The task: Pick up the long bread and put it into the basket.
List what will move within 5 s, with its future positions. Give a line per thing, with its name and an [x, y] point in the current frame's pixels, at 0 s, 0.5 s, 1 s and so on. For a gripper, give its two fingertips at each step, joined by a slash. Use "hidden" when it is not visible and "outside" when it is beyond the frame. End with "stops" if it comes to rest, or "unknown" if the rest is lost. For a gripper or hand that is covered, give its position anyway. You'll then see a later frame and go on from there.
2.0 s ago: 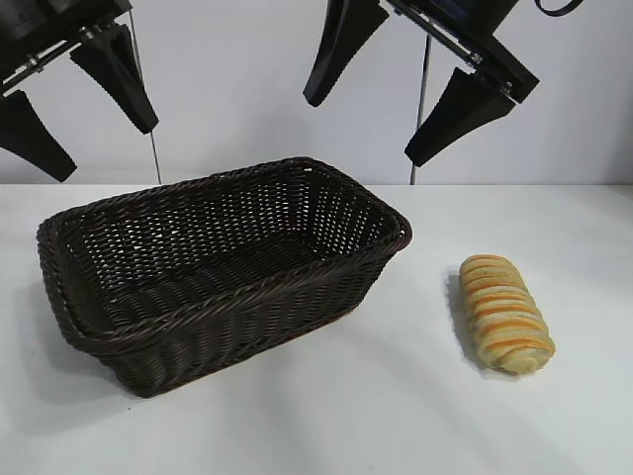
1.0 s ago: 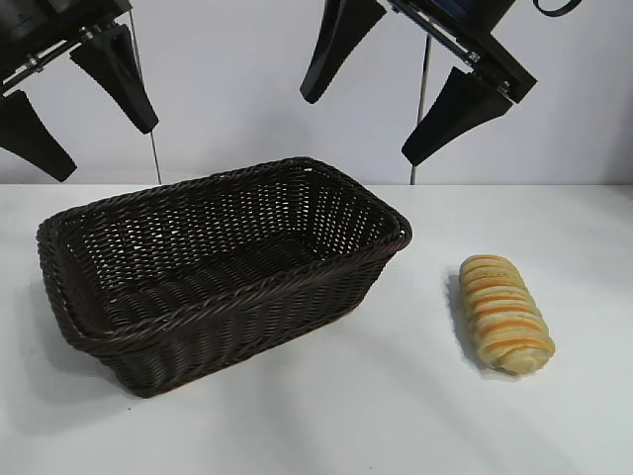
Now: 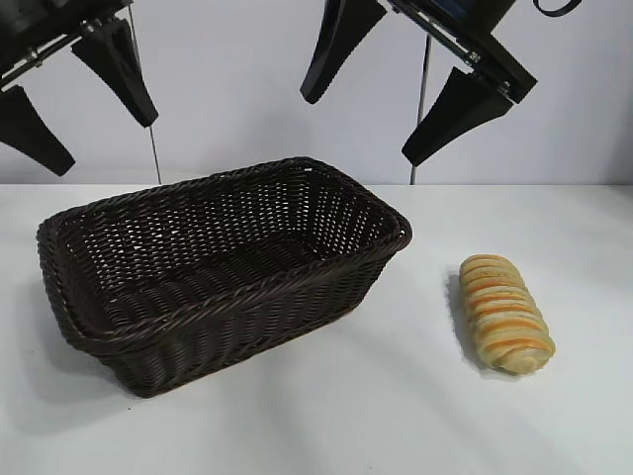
dark wicker basket: [223, 274] [223, 274] [223, 274] [223, 274] [223, 274] [231, 284] [216, 276] [191, 240] [178, 198] [181, 239] [186, 269]
left gripper: [66, 169]/[150, 121] [3, 97]/[30, 56] [0, 236]/[38, 217] [0, 270]/[71, 237] [21, 302]/[114, 260] [46, 294]/[97, 281] [34, 263]/[66, 258] [11, 212]/[38, 205] [2, 169]/[24, 160] [25, 206]/[53, 204] [35, 243]/[73, 243]

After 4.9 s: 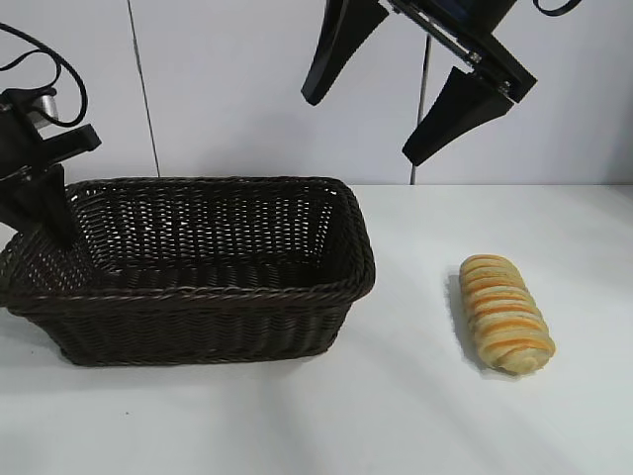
left gripper: [38, 241]/[69, 243] [22, 249]/[91, 238] outside outside outside outside outside outside outside outside outside
right gripper: [309, 100]/[409, 159] [309, 100]/[409, 159] [309, 100]/[409, 159] [309, 100]/[409, 159] [316, 107]/[418, 161] [321, 110]/[421, 162] [317, 108]/[417, 159] stops

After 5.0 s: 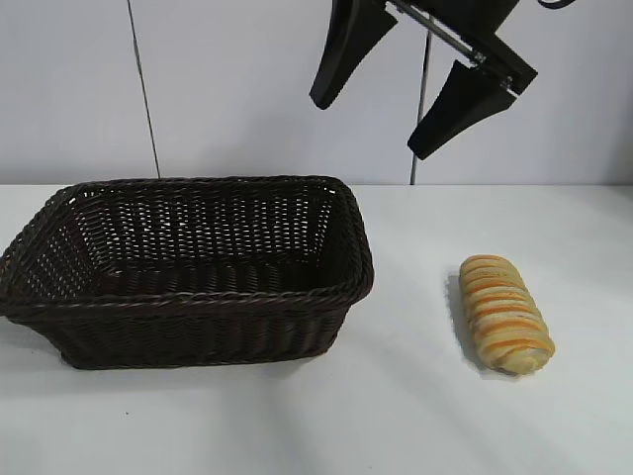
long striped bread: [505, 314] [505, 314] [505, 314] [505, 314] [505, 314] [507, 315] [504, 272] [484, 134] [456, 11] [334, 75] [221, 138]
right gripper: [318, 104]/[416, 153] [433, 25]/[540, 46] [478, 161]/[587, 156] [473, 244]/[575, 234] [461, 299]/[558, 286] [459, 312]/[538, 301] [476, 280]/[517, 268] [455, 141]/[494, 128] [426, 19]/[464, 5] [310, 83]/[347, 68] [202, 146]/[239, 130]

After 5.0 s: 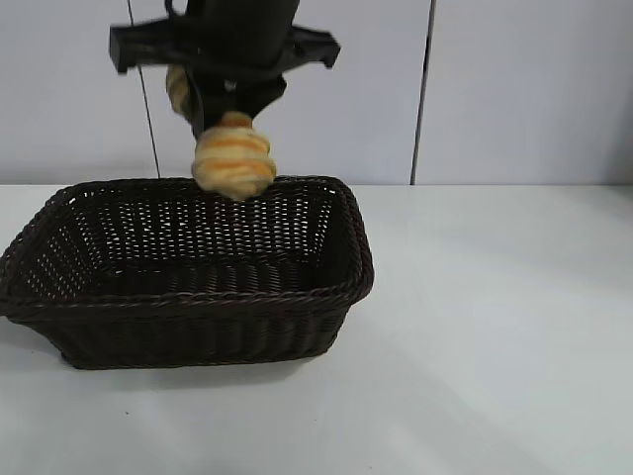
long striped bread: [222, 134] [217, 192] [192, 245] [159, 275] [167, 276] stops
right gripper: [203, 142]/[239, 126] [198, 193]/[234, 181] [178, 199]/[238, 191] [162, 119]/[249, 113] [262, 69]/[348, 65] outside outside outside outside outside outside

